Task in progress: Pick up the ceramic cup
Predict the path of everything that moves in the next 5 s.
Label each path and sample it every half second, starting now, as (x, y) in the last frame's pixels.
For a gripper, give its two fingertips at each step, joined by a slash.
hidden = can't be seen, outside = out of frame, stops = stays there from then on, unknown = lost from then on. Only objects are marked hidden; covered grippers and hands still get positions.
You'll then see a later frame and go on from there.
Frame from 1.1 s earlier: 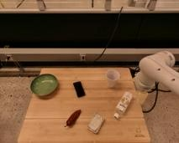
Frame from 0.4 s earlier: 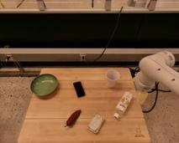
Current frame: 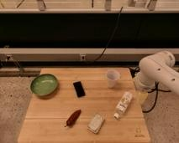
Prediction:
robot's right gripper: (138, 103)/(133, 83) (138, 103)/(133, 83) (134, 96)/(129, 77) (130, 92)/(124, 74) (128, 91)/(120, 74) (127, 91)/(118, 74) (125, 91)/(117, 74) (123, 91)/(114, 75) (122, 91)/(111, 76) (120, 93)/(110, 78) (119, 92)/(110, 79)

